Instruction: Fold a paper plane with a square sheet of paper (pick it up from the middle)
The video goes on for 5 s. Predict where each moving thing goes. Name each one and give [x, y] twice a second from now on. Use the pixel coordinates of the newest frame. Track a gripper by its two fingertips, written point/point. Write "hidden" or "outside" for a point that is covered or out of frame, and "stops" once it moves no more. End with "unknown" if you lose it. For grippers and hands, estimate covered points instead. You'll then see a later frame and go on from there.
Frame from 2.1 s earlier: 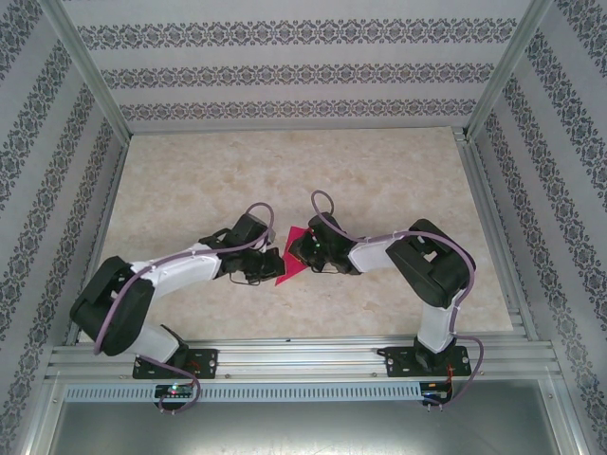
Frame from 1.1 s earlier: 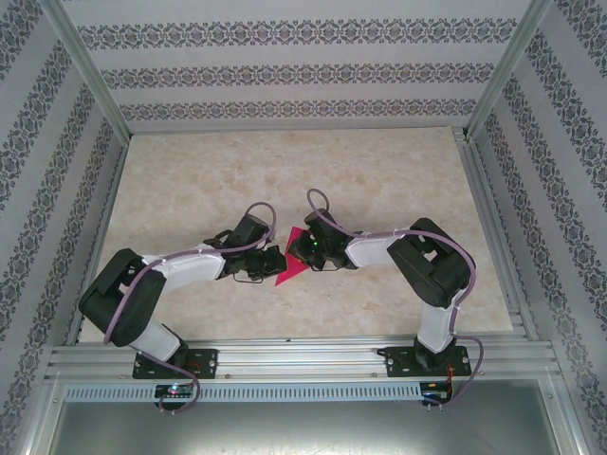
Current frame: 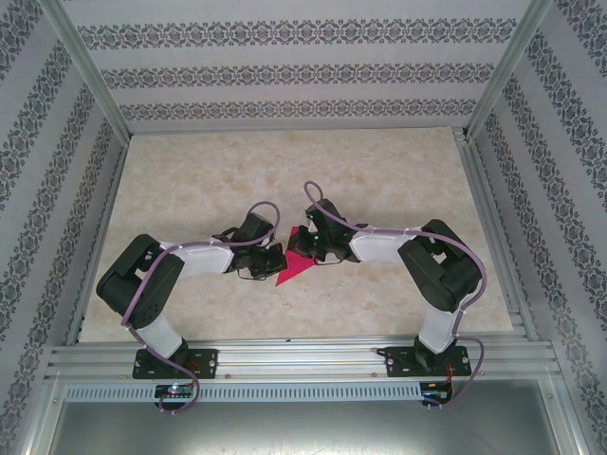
robot's left gripper: [285, 268]/[285, 268] [284, 268]/[285, 267] [284, 268]/[285, 267] [284, 268]/[285, 267] [284, 268]/[285, 267] [284, 268]/[284, 268] [283, 268]/[284, 268] [283, 268]/[283, 268] [291, 257]/[294, 255] [291, 267]/[294, 265] [283, 278]/[286, 276]
robot's right gripper: [289, 248]/[289, 248] [292, 253]/[293, 253] [320, 231]/[320, 231] [320, 221]/[321, 222] [296, 253]/[296, 253] [320, 230]/[321, 231] [310, 225]/[311, 225] [303, 243]/[304, 243] stops

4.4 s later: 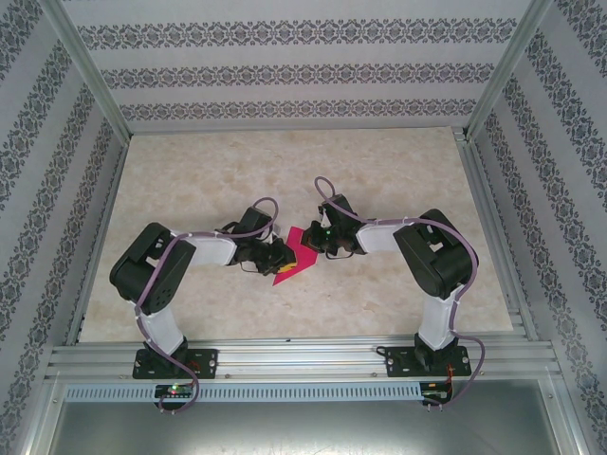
robot's left gripper: [293, 266]/[296, 264] [285, 275]/[289, 273] [272, 288]/[276, 287] [276, 272]/[280, 271] [281, 274]/[282, 273] [281, 274]/[281, 273] [281, 273]/[281, 273] [281, 273]/[282, 273] [285, 280]/[290, 278] [274, 257]/[284, 255] [276, 260]/[287, 258]
robot's right gripper: [303, 243]/[303, 243] [303, 243]/[303, 243] [303, 243]/[304, 243] [303, 243]/[303, 243] [301, 242]/[302, 242] [288, 255]/[288, 255] [307, 237]/[308, 237] [320, 224]/[322, 226] [322, 228]/[330, 233] [309, 247]/[319, 254] [309, 253]/[321, 261]

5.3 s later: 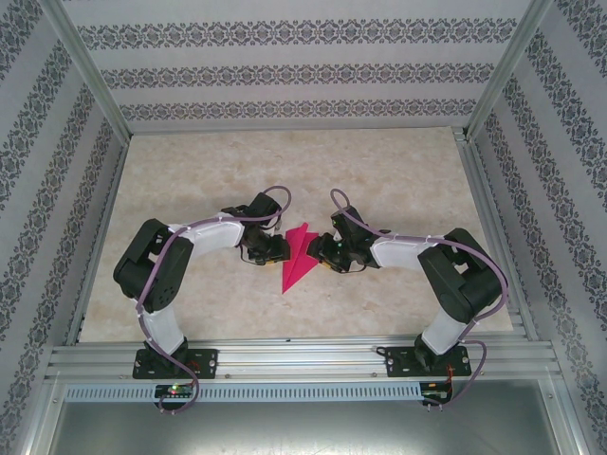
pink folded paper: [299, 255] [299, 255] [298, 254] [295, 253] [289, 251] [288, 250] [288, 250] [312, 244] [319, 247] [292, 257] [281, 256]
robot's left gripper: [276, 261]/[287, 259] [276, 261]/[286, 260] [277, 261]/[286, 260] [277, 261]/[285, 260] [277, 261]/[285, 260] [277, 261]/[284, 260] [276, 262]/[284, 260] [267, 253]/[276, 251] [215, 245]/[227, 240] [193, 251]/[207, 242] [214, 255]/[230, 247]
robot's right gripper: [309, 254]/[320, 261] [308, 253]/[319, 261] [309, 253]/[319, 261] [306, 252]/[315, 259] [297, 240]/[307, 249] [289, 245]/[298, 252] [287, 244]/[291, 247] [302, 230]/[304, 230] [329, 223]/[332, 222] [271, 257]/[288, 249] [283, 235]/[288, 237]

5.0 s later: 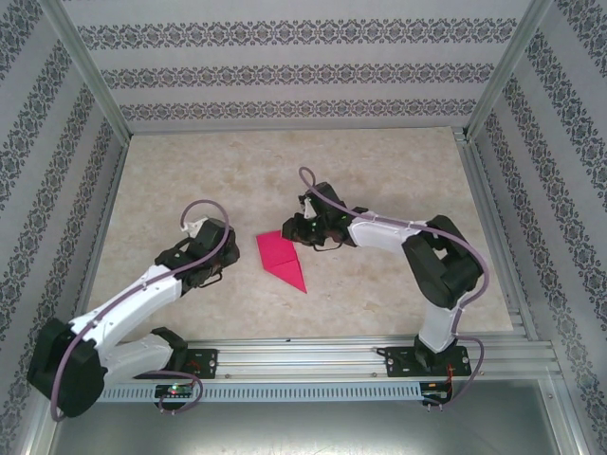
pink folded paper: [281, 256] [282, 256] [283, 256] [285, 256] [294, 252] [299, 250] [299, 251] [298, 251] [298, 250] [298, 253] [291, 250]
robot's left gripper: [213, 255]/[230, 247] [245, 256]/[263, 250] [266, 260]/[281, 252] [272, 255]/[281, 250] [281, 249]/[284, 247] [285, 246]/[286, 245] [284, 249]/[285, 248] [284, 249]/[284, 248] [284, 248]/[285, 247] [274, 248]/[284, 240] [267, 254]/[282, 242]
robot's right gripper: [283, 235]/[289, 237] [285, 245]/[289, 247] [288, 244]/[292, 247] [287, 242]/[293, 246] [304, 229]/[313, 234] [286, 272]/[299, 266] [285, 277]/[296, 266] [291, 274]/[299, 266] [296, 271]/[299, 268] [302, 272]/[302, 272] [294, 269]/[295, 269]

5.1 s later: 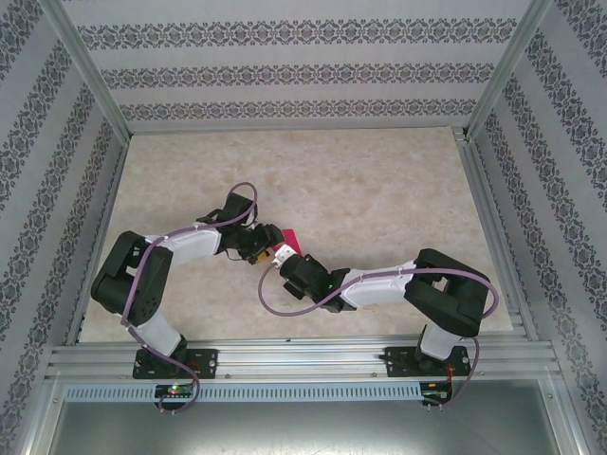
robot's left gripper: [269, 254]/[282, 243] [277, 247]/[278, 246] [277, 248]/[277, 248] [254, 243]/[269, 232] [247, 245]/[263, 235] [251, 249]/[266, 238] [255, 249]/[268, 239] [262, 247]/[280, 233] [264, 251]/[276, 241] [268, 249]/[268, 249] [269, 247]/[269, 246]

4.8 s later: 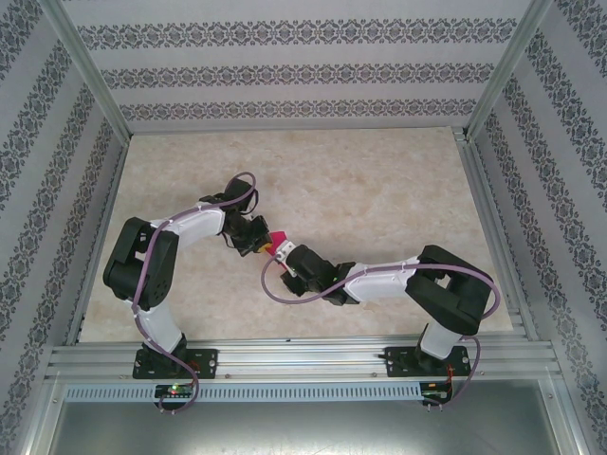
robot's left gripper: [269, 247]/[269, 246] [269, 247]/[270, 246] [254, 244]/[267, 236] [241, 243]/[256, 233] [244, 249]/[256, 241] [264, 245]/[271, 240] [278, 245]/[286, 239] [283, 247]/[290, 241] stops

